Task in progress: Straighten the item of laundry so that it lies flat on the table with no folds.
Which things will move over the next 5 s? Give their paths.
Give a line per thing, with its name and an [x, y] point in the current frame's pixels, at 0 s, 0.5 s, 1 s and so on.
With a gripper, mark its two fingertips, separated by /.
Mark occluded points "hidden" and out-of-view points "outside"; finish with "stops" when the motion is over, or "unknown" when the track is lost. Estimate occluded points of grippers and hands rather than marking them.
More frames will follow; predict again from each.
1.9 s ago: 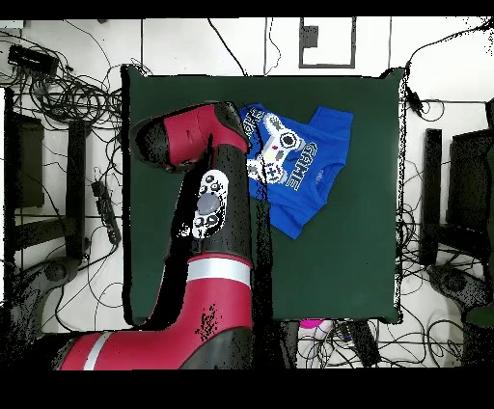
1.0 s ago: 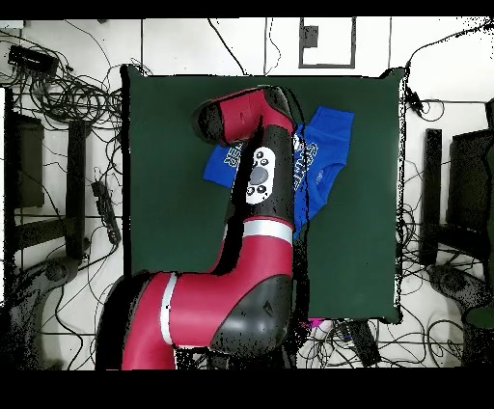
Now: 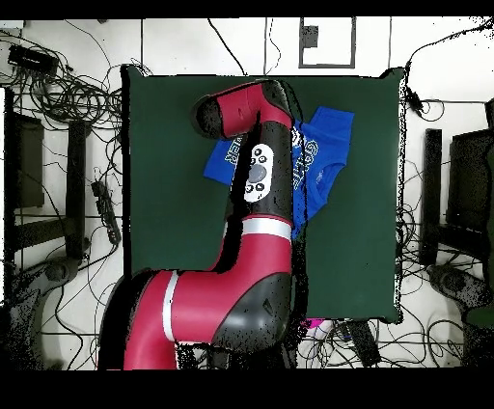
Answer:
gripper: [266, 110]/[273, 122] [262, 100]/[271, 112] [253, 91]/[261, 104] [236, 88]/[244, 102] [229, 86]/[237, 100] [235, 70]/[244, 84] [249, 55]/[258, 71] [266, 87]/[274, 102] [270, 93]/[277, 108] [260, 87]/[269, 101] [260, 98]/[268, 111]

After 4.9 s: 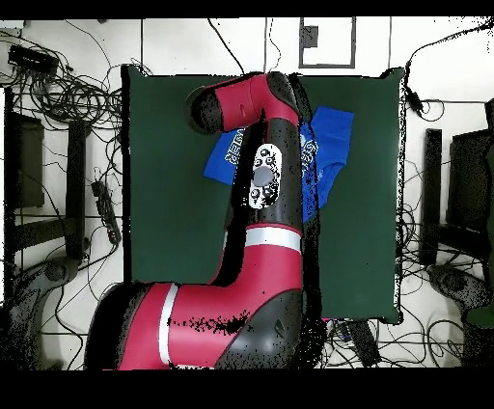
gripper: [260, 94]/[268, 108] [261, 109]/[268, 121] [261, 105]/[269, 117] [258, 101]/[266, 114] [246, 88]/[253, 101] [230, 85]/[238, 99] [227, 86]/[235, 100] [243, 98]/[252, 113] [262, 116]/[270, 132] [278, 140]/[281, 156] [291, 160]/[291, 176]

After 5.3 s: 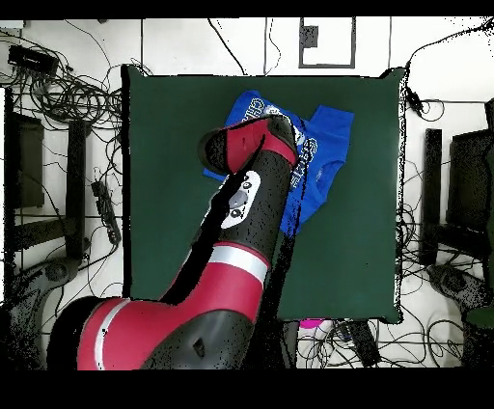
blue printed T-shirt: [281, 158] [281, 158] [281, 158] [281, 158] [282, 158] [285, 159] [293, 160] [298, 161] stops
gripper: [296, 170]/[296, 185] [308, 171]/[309, 185] [316, 174]/[316, 189] [319, 177]/[320, 192] [321, 177]/[321, 191] [326, 175]/[326, 189] [340, 170]/[341, 185] [348, 179]/[349, 194] [345, 201]/[345, 216] [349, 208]/[349, 222] [361, 195]/[362, 211]

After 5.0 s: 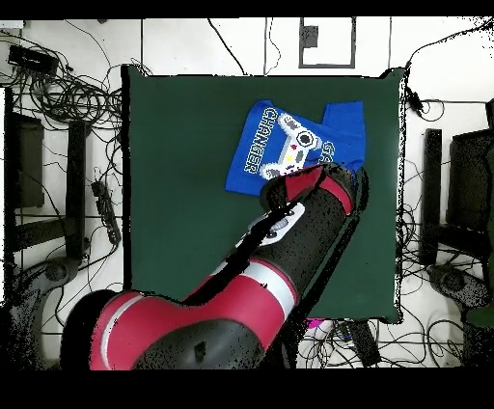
gripper: [361, 195]/[362, 211] [378, 178]/[377, 195] [369, 166]/[369, 185] [354, 149]/[355, 168] [350, 143]/[351, 162] [349, 141]/[351, 159] [344, 140]/[347, 157] [336, 150]/[339, 166] stops

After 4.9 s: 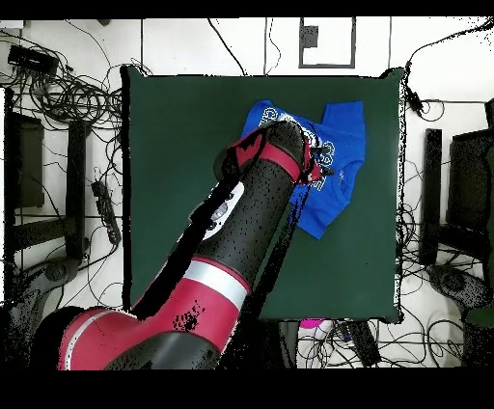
gripper: [333, 151]/[337, 167] [325, 140]/[328, 157] [315, 147]/[315, 164] [316, 171]/[315, 186] [305, 177]/[304, 192] [301, 173]/[302, 188] [298, 181]/[299, 195] [304, 184]/[307, 199] [321, 184]/[323, 200] [340, 192]/[341, 207] [330, 199]/[331, 214]

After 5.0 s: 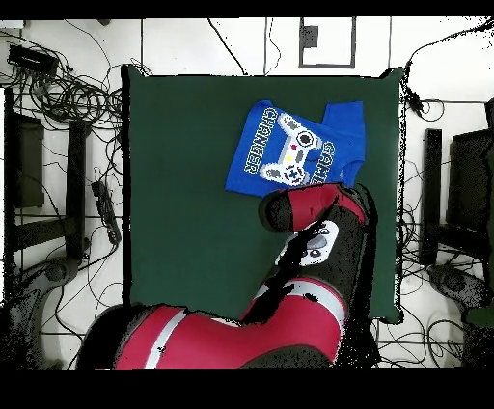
blue printed T-shirt: [299, 162] [299, 162] [299, 162] [299, 162] [299, 162] [299, 162] [299, 162] [299, 162] [299, 163] [298, 170] [298, 173]
gripper: [331, 199]/[332, 214] [320, 202]/[321, 216] [320, 203]/[321, 218] [319, 203]/[321, 217] [319, 203]/[320, 217] [319, 203]/[321, 217] [319, 204]/[320, 218] [319, 205]/[320, 219] [321, 209]/[320, 223] [313, 221]/[313, 235] [312, 225]/[312, 239]

